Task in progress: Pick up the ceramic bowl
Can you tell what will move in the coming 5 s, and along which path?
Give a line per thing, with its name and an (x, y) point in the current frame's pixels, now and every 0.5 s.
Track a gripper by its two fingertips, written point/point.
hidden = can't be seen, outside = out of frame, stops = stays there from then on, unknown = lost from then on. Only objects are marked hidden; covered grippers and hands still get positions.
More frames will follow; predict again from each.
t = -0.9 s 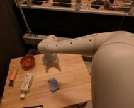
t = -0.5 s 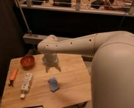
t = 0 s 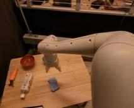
robot's right gripper: (46, 71)/(59, 69) (46, 71)/(59, 69) (46, 71)/(59, 69) (46, 71)/(59, 69) (45, 70)/(58, 68) (42, 66)/(54, 64) (36, 60)/(48, 57) (30, 57)/(42, 54) (27, 57)/(38, 54) (27, 59)/(38, 56) (28, 61)/(38, 58)

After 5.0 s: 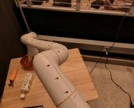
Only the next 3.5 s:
red ceramic bowl: (27, 62) (28, 62) (28, 64) (29, 60) (28, 56) stops
robot's right gripper: (28, 61)/(38, 58) (32, 62)/(36, 60) (33, 61)/(34, 60) (34, 57)/(35, 57) (33, 53)/(34, 53) (32, 52)/(33, 52) (33, 52)/(34, 52) (34, 53)/(34, 52)

